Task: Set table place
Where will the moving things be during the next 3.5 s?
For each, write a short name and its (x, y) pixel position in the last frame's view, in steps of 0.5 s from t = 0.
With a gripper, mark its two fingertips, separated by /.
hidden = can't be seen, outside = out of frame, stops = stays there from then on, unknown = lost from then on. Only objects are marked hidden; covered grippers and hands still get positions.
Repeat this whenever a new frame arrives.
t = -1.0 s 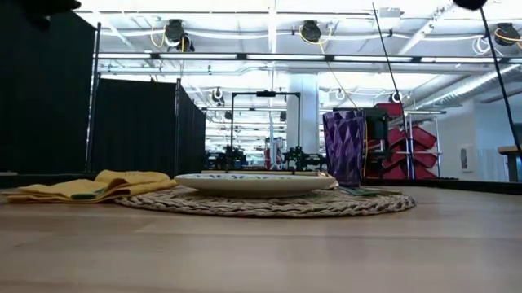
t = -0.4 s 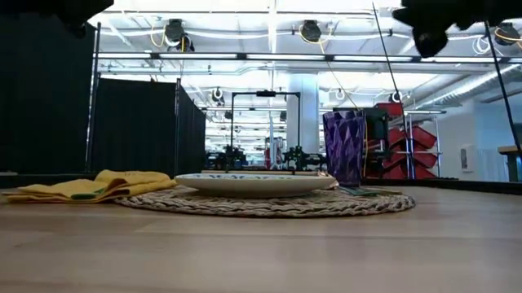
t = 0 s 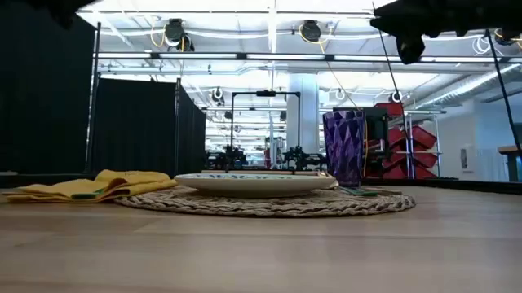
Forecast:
left gripper: (96, 1)/(90, 0) (105, 7)/(93, 1) (119, 17)/(109, 1) (128, 23)/(119, 4) (131, 29)/(121, 9) (137, 52)/(128, 35) (138, 66)/(130, 50) (139, 77)/(130, 63)
right gripper: (369, 22)/(374, 11) (379, 37)/(385, 23) (403, 37)/(411, 22) (411, 37)/(421, 22) (411, 40)/(421, 26) (410, 62)/(419, 49) (408, 74)/(417, 62) (405, 84)/(415, 72)

